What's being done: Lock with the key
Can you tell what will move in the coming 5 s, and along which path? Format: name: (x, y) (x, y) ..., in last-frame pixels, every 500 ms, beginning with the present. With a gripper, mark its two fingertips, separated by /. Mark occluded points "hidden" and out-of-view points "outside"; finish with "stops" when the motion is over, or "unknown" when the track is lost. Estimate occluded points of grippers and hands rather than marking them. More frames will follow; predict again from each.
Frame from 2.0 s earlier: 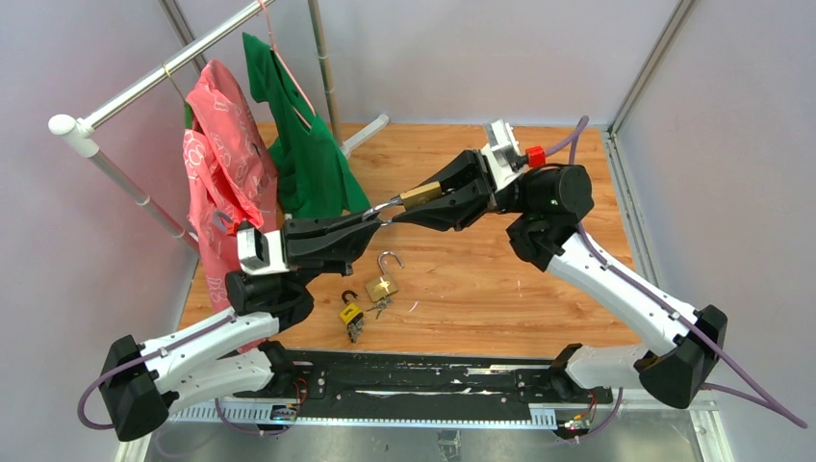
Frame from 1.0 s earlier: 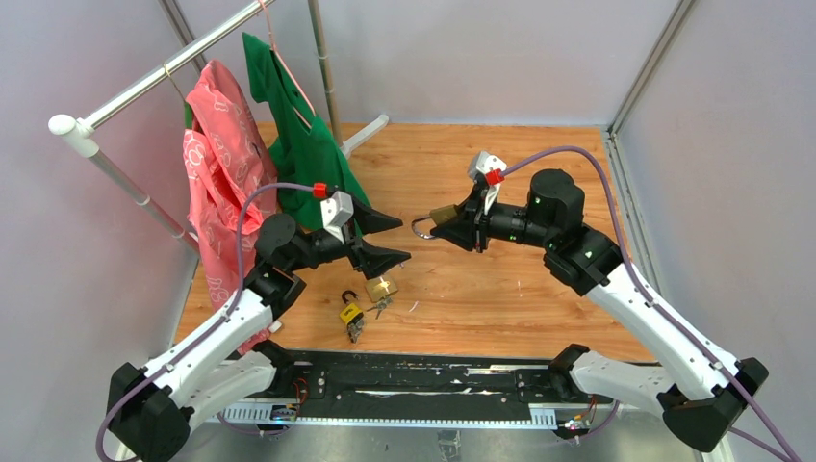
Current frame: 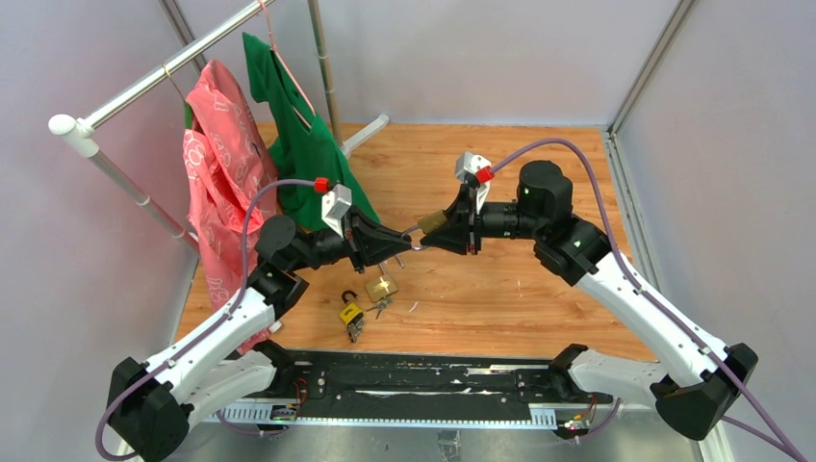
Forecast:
large brass padlock: (427, 230) (433, 236) (434, 239) (432, 239) (429, 243) (428, 250) (431, 248) (432, 239) stops
robot's left gripper: (410, 240)/(411, 241) (410, 240)/(410, 242) (408, 243)/(408, 245) (407, 240)/(407, 241) (405, 230)/(409, 250) (407, 238)/(411, 258) (411, 252)/(411, 253) (410, 243)/(410, 244) stops
robot's right gripper: (420, 238)/(421, 232) (431, 245)/(434, 210) (437, 257)/(438, 228) (429, 244)/(428, 238) (434, 239)/(433, 234) (435, 260)/(435, 254) (434, 261)/(435, 246) (429, 259)/(431, 227) (422, 247)/(421, 227) (423, 246)/(422, 235) (424, 242)/(424, 236)

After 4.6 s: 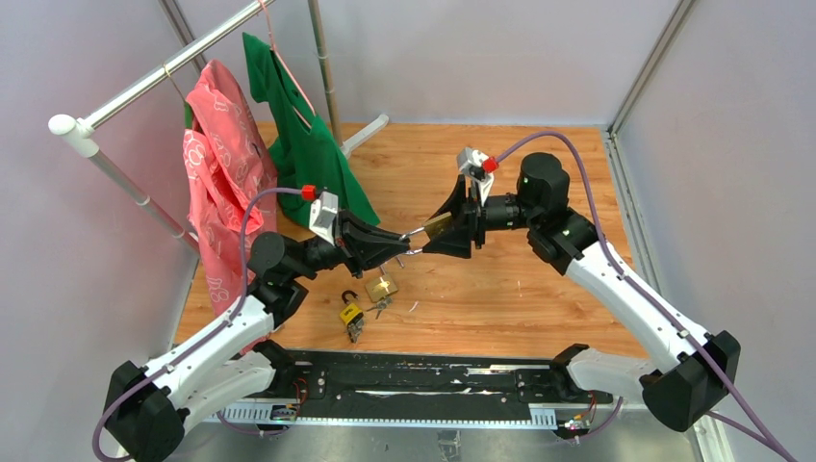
robot's left gripper: (408, 240)/(408, 241) (409, 242)/(409, 243) (404, 234)/(407, 246) (404, 238)/(405, 243) (406, 232)/(406, 233) (404, 216)/(404, 217) (406, 235)/(407, 237) (413, 246)/(413, 248) (415, 244)/(415, 246) (410, 238)/(411, 240) (413, 228)/(413, 230)
robot's right gripper: (423, 247)/(422, 229) (425, 243)/(425, 238) (424, 240)/(424, 235) (425, 240)/(425, 235) (422, 228)/(422, 223) (419, 215)/(420, 209) (426, 230)/(424, 222) (431, 237)/(428, 229) (432, 235)/(431, 227) (425, 233)/(424, 224) (426, 224)/(425, 214)

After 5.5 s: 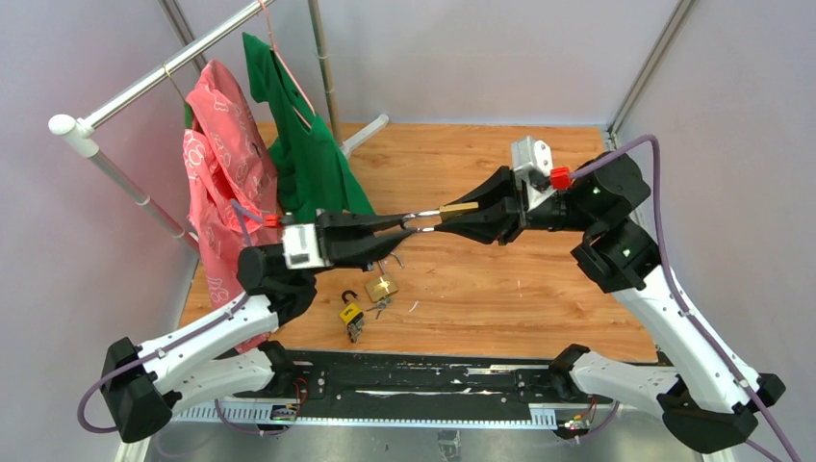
large brass padlock: (444, 216) (436, 227) (432, 232) (429, 233) (429, 235) (431, 235) (436, 232) (436, 227) (434, 221) (432, 204) (419, 181)
robot's left gripper: (418, 219)/(421, 231) (403, 227)/(409, 262) (411, 238)/(415, 255) (413, 240)/(415, 256) (417, 247)/(417, 251) (418, 247)/(418, 249) (418, 246)/(418, 247) (422, 255)/(422, 257) (417, 234)/(417, 236) (416, 202)/(417, 204) (402, 177)/(402, 179)
robot's right gripper: (431, 219)/(430, 210) (445, 234)/(447, 227) (431, 237)/(432, 231) (428, 241)/(428, 234) (428, 242)/(428, 235) (426, 242)/(427, 236) (429, 238)/(428, 231) (432, 244)/(430, 236) (420, 230)/(419, 222) (416, 206)/(418, 199) (401, 178)/(403, 170)

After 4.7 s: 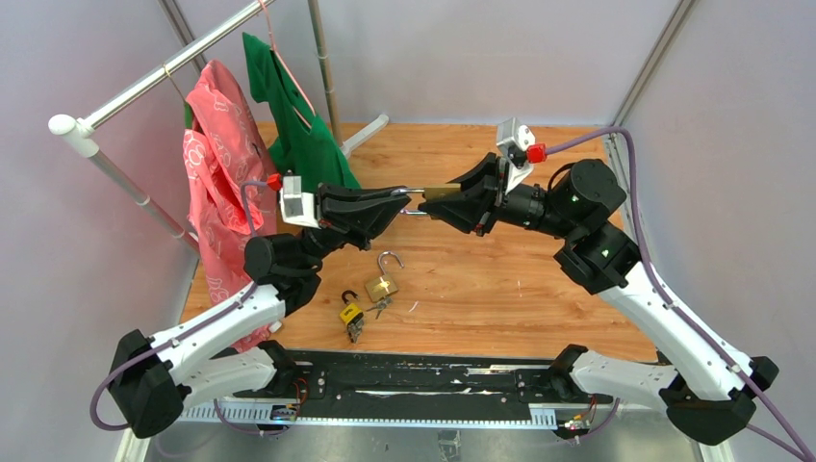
large brass padlock: (431, 198) (413, 174) (413, 191) (419, 211) (423, 219) (421, 220) (421, 225) (421, 234) (423, 241) stops
robot's left gripper: (414, 196)/(414, 198) (393, 174)/(393, 177) (386, 197)/(387, 200) (392, 221)/(392, 225) (406, 228)/(407, 231) (412, 219)/(414, 231) (403, 227)/(410, 263) (397, 233)/(402, 263) (401, 242)/(401, 244) stops
robot's right gripper: (414, 201)/(416, 194) (393, 174)/(394, 164) (387, 198)/(386, 186) (391, 219)/(389, 207) (404, 229)/(401, 219) (408, 231)/(406, 222) (426, 235)/(427, 228) (419, 247)/(419, 240) (419, 252)/(418, 245) (429, 259)/(426, 227) (421, 242)/(421, 214)

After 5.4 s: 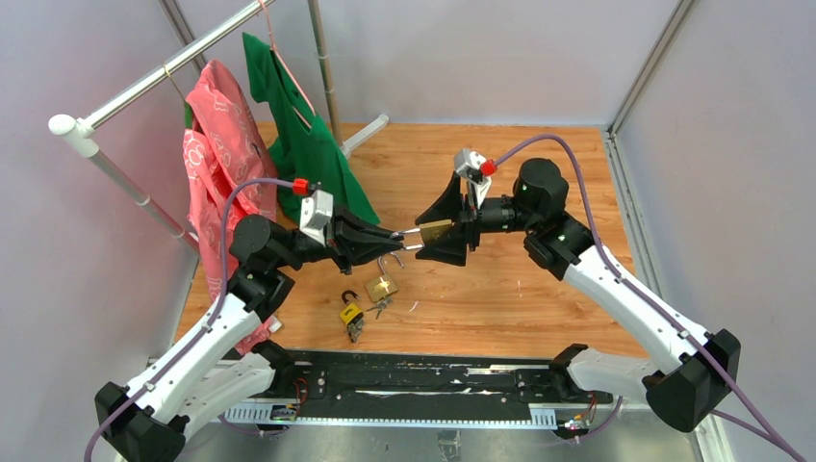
robot's right gripper: (416, 253)/(414, 224) (416, 260)/(413, 244) (424, 255)/(424, 230) (428, 246)/(428, 241) (426, 249)/(425, 234) (425, 242)/(425, 237) (428, 246)/(427, 240) (428, 244)/(427, 239) (428, 243)/(427, 237) (429, 231)/(429, 224) (432, 233)/(432, 226)

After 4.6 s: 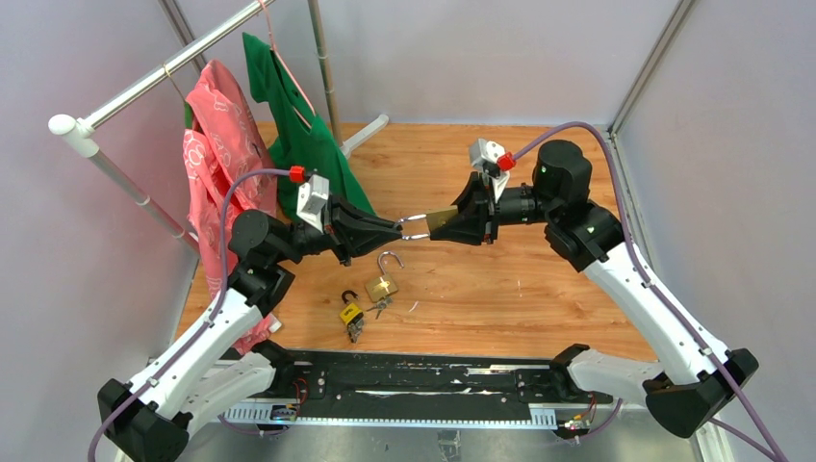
robot's left gripper: (402, 231)/(402, 232) (404, 236)/(404, 238) (403, 240)/(403, 242) (408, 241)/(408, 242) (410, 239)/(410, 241) (413, 238)/(413, 240) (413, 235)/(414, 237) (410, 224)/(411, 226) (416, 239)/(416, 242) stops
robot's right gripper: (430, 230)/(430, 223) (434, 233)/(433, 226) (435, 237)/(432, 230) (438, 236)/(436, 229) (438, 234)/(437, 227) (434, 234)/(433, 226) (428, 225)/(427, 217) (427, 213)/(427, 205) (430, 216)/(428, 207) (429, 225)/(427, 217) (429, 226)/(427, 218)

